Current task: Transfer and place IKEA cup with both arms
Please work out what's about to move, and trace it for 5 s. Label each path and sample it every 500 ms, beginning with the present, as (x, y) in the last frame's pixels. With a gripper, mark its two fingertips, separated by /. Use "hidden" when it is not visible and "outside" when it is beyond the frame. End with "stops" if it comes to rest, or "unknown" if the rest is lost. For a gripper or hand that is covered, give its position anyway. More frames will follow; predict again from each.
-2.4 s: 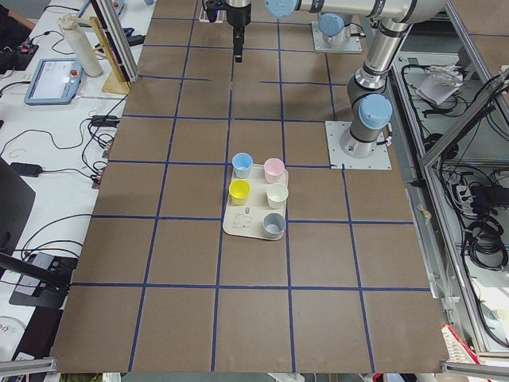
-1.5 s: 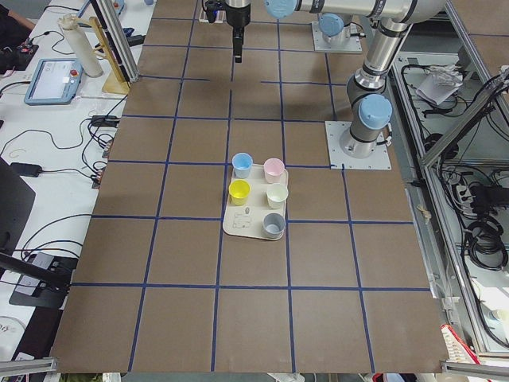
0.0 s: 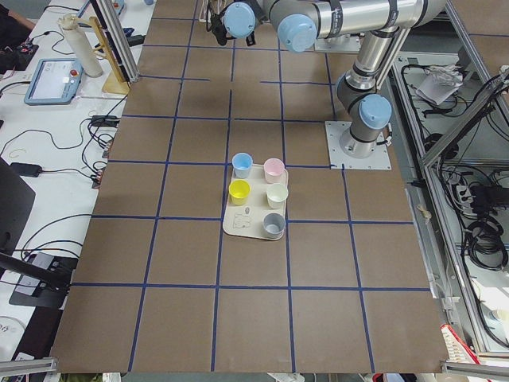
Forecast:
robot's left gripper: (251, 36)/(243, 8) (250, 18)/outside (257, 13)/outside (256, 15)/outside (253, 13)/outside (253, 7)/outside (250, 5)/outside outside outside outside (252, 28)/(251, 26)

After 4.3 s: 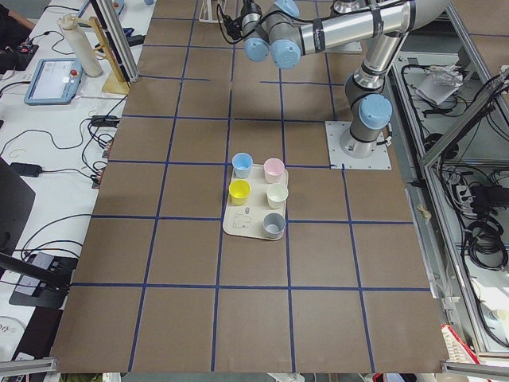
light blue cup: hidden hidden (261, 73) (260, 98) (254, 142) (242, 175) (230, 209) (231, 216) (232, 218) stops
robot's left gripper: outside (249, 13)/(248, 12) (259, 50)/(258, 49) (260, 104)/(260, 102) (252, 162)/(252, 161) (230, 203)/(230, 202) (224, 220)/(225, 219) (226, 224)/(227, 223) (227, 226)/(227, 225) (227, 229)/(227, 228) (225, 233)/(229, 226)

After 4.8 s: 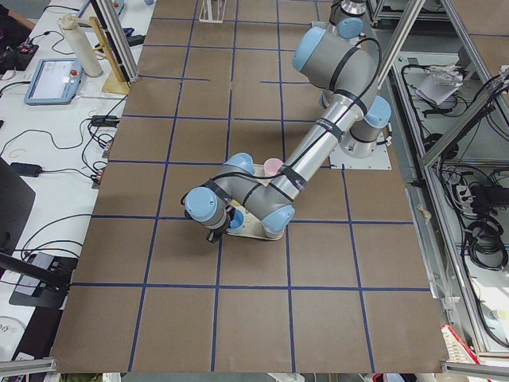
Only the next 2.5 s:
robot's left gripper: (227, 230)/(228, 228) (219, 233)/(230, 215) (213, 178)/(224, 156) (225, 103)/(231, 83) (246, 62)/(248, 46) (247, 57)/(248, 41)

